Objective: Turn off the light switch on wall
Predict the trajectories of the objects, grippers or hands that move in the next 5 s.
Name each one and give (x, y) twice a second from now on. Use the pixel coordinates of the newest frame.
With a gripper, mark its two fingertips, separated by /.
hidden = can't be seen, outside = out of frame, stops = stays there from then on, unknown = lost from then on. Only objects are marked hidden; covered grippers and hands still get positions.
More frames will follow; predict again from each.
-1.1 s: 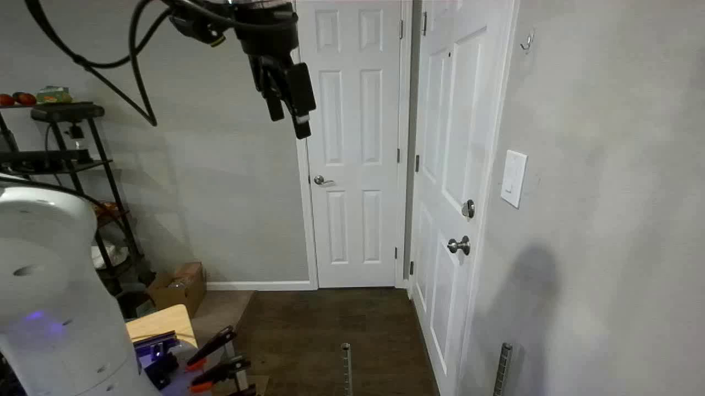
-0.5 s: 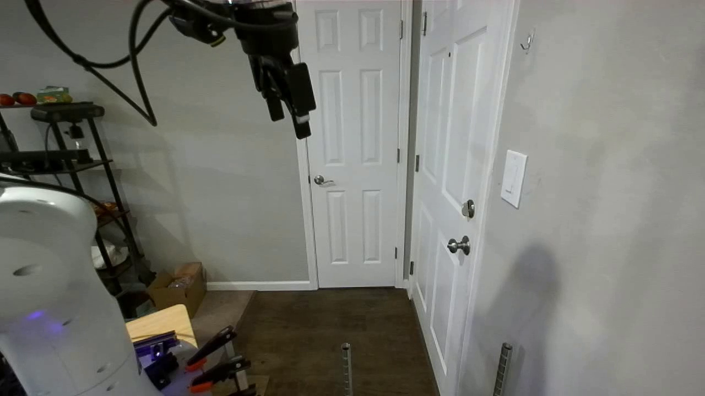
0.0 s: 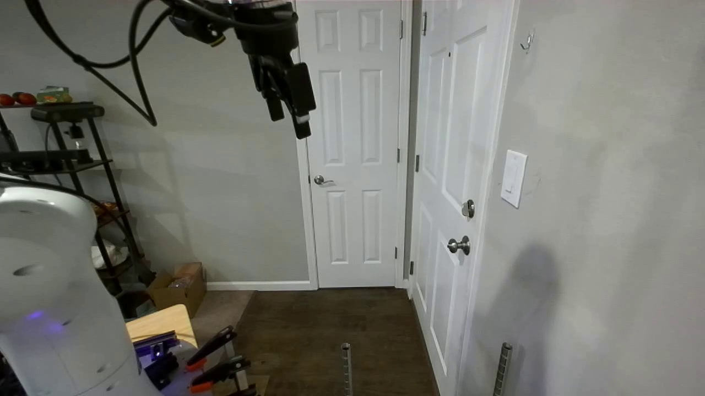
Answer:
gripper: (303, 138)/(280, 122) (314, 147)/(288, 129) (374, 158)/(339, 141) (402, 166)/(382, 158) (408, 168)/(406, 167) (431, 175)/(429, 175) (453, 178)/(451, 178) (457, 182)/(455, 182) (457, 183)/(455, 183) (459, 185)/(457, 185) (473, 187)/(471, 187)

